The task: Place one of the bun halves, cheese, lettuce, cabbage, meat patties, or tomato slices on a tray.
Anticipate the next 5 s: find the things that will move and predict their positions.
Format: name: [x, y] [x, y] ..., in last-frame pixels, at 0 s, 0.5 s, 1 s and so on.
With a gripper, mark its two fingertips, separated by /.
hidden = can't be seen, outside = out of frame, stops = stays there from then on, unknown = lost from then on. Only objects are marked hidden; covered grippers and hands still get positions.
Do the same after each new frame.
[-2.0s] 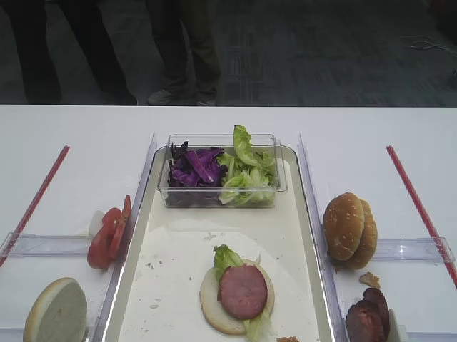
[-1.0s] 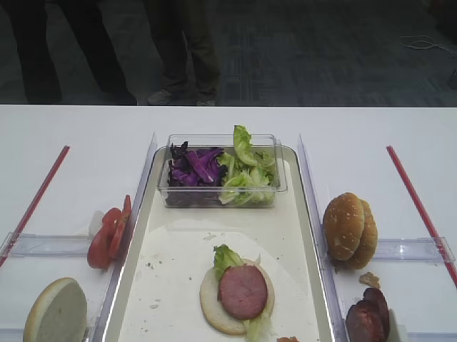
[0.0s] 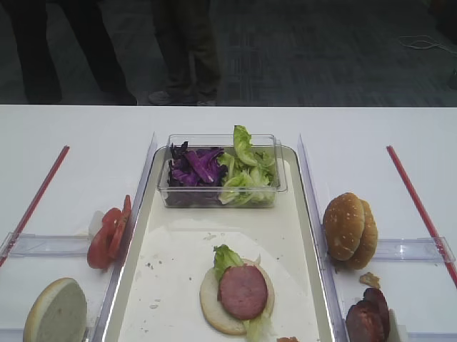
robot's left gripper: outside outside outside outside outside outside/[18, 126] [19, 111]/[48, 112] [36, 116]/[64, 116] [54, 121]/[81, 117] [102, 122]/[128, 119] [162, 122]/[186, 119]

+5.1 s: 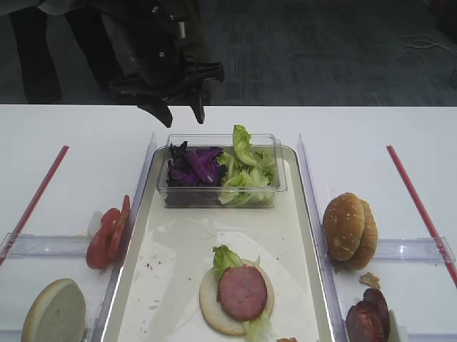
purple cabbage strip: [199, 167] [199, 167] [199, 167] [199, 167] [197, 168] [194, 168] [193, 160] [191, 147] [191, 136] [197, 131] [200, 133]
robot's left gripper: [174, 123]/[198, 120] [186, 142]/[210, 138] [191, 159]/[214, 155] [191, 168]/[213, 165] [194, 168]/[209, 165] [196, 167]/[205, 166] [198, 166]/[201, 165] [196, 154]/[199, 154] [197, 134]/[199, 134] [210, 130]/[212, 131] [200, 134]/[202, 135]

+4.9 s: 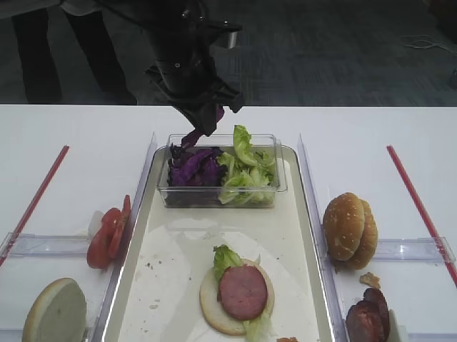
purple cabbage strip: [202, 128] [195, 150] [187, 172] [159, 221] [151, 260] [179, 280] [205, 280] [233, 270] [237, 269] [238, 274] [239, 279]
robot's left gripper: [208, 131]/[210, 132] [189, 135]/[191, 136] [191, 171]/[194, 172] [161, 224]/[164, 226] [152, 266]/[154, 268] [177, 293]/[179, 296] [206, 286]/[207, 290] [239, 282]/[240, 286] [238, 279]/[239, 282] [243, 287]/[245, 291] [243, 288]/[244, 292]

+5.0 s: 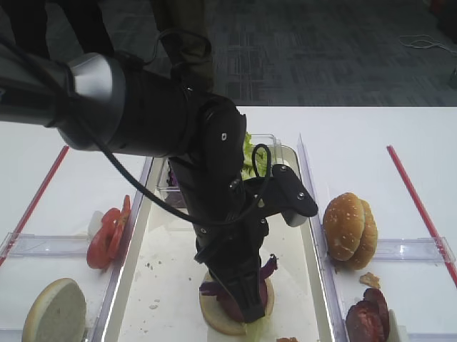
robot's left gripper: [243, 288]/[244, 292] [241, 287]/[243, 292] [238, 281]/[246, 299] [232, 274]/[247, 302] [232, 267]/[250, 295] [231, 225]/[255, 246] [186, 200]/[216, 209] [168, 190]/[197, 198] [115, 166]/[144, 170] [43, 145]/[73, 147] [11, 142]/[41, 144]

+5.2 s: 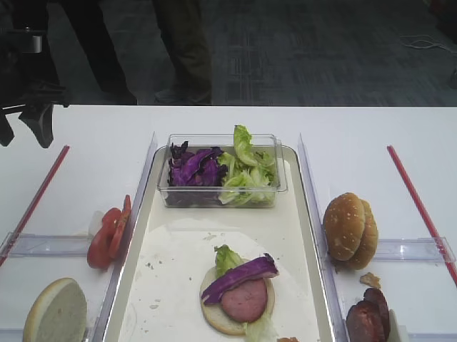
robot's left gripper: [10, 141]/[40, 143] outside/[9, 161] outside outside outside outside stops

